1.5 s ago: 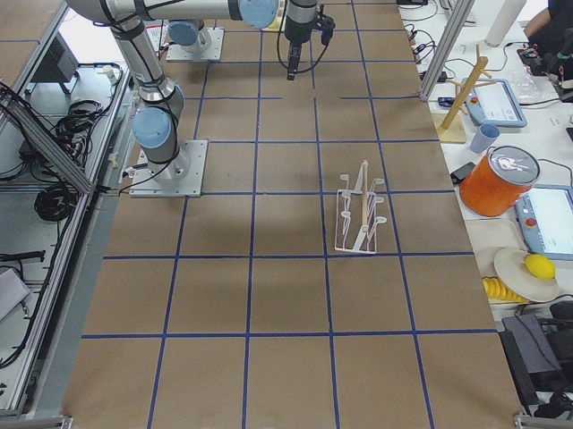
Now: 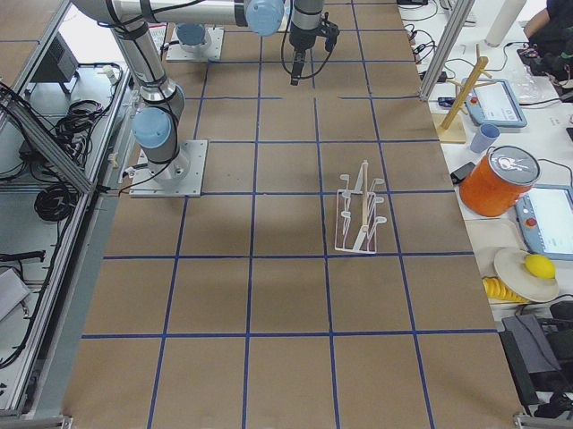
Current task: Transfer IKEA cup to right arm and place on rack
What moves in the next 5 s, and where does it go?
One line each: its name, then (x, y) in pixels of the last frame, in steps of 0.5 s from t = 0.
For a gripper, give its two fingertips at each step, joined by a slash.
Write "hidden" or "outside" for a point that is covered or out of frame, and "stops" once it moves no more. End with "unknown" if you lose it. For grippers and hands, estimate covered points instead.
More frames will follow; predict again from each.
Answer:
robot's right gripper: (297, 67)/(294, 85) (297, 68)/(294, 87) (296, 68)/(293, 86) (296, 69)/(293, 86) (296, 70)/(293, 88) (299, 69)/(297, 87) (299, 63)/(297, 82) (298, 61)/(295, 80) (297, 57)/(294, 77) (296, 44)/(292, 67) (304, 22)/(294, 47)

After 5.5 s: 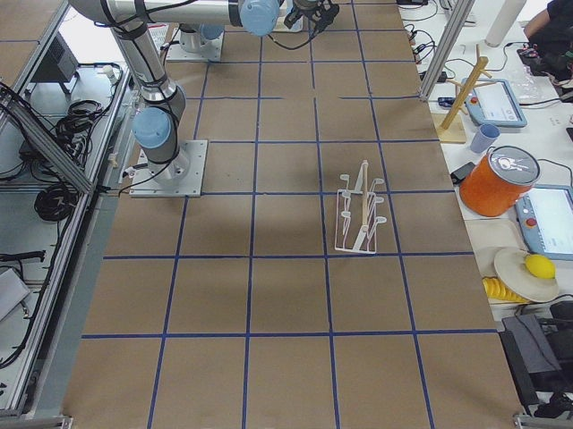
robot's right gripper: outside/(293, 21) outside outside outside outside outside outside outside outside outside outside

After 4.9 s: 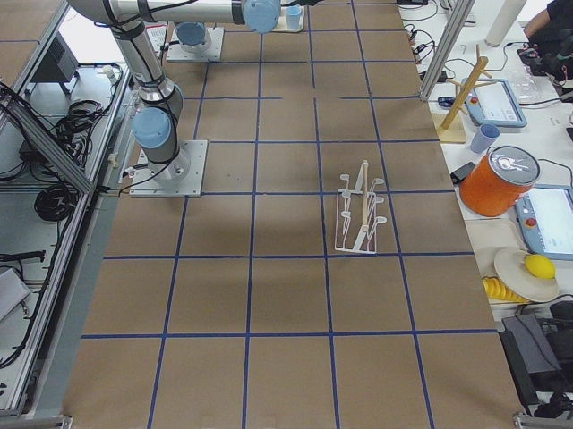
robot's right gripper: outside outside outside outside outside outside outside outside (330, 6)/(311, 14) (331, 35)/(316, 48) (334, 63)/(325, 78)

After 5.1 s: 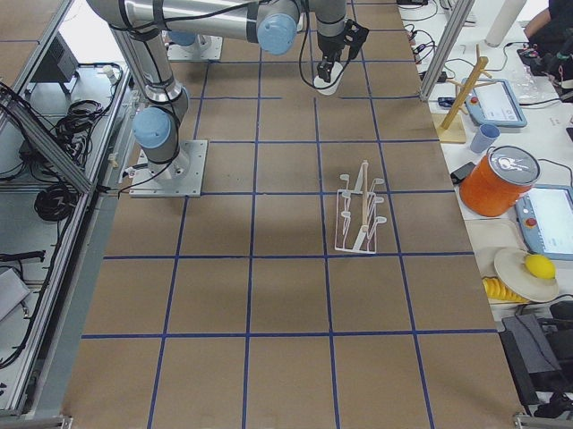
white cup: (329, 79) (351, 99) (366, 125) (375, 141) (381, 154) (387, 167) (390, 174) (390, 178) (389, 179) (386, 180) (383, 180)
robot's right gripper: (336, 65)/(327, 80) (358, 83)/(353, 99) (373, 112)/(370, 128) (383, 131)/(382, 149) (395, 140)/(394, 158) (395, 153)/(395, 171) (395, 160)/(394, 178) (395, 164)/(395, 182) (394, 164)/(393, 182) (392, 164)/(391, 181) (388, 166)/(387, 183)

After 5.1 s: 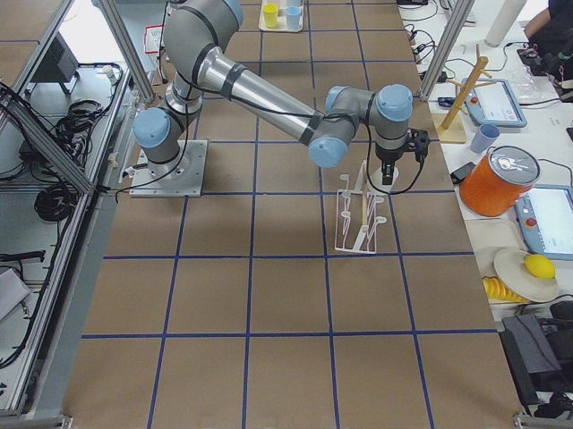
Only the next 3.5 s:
robot's right gripper: (388, 166)/(387, 184) (387, 164)/(385, 188) (387, 156)/(385, 181) (370, 120)/(368, 145) (334, 81)/(333, 104) (305, 57)/(306, 78) (289, 54)/(289, 73) (281, 53)/(281, 72)

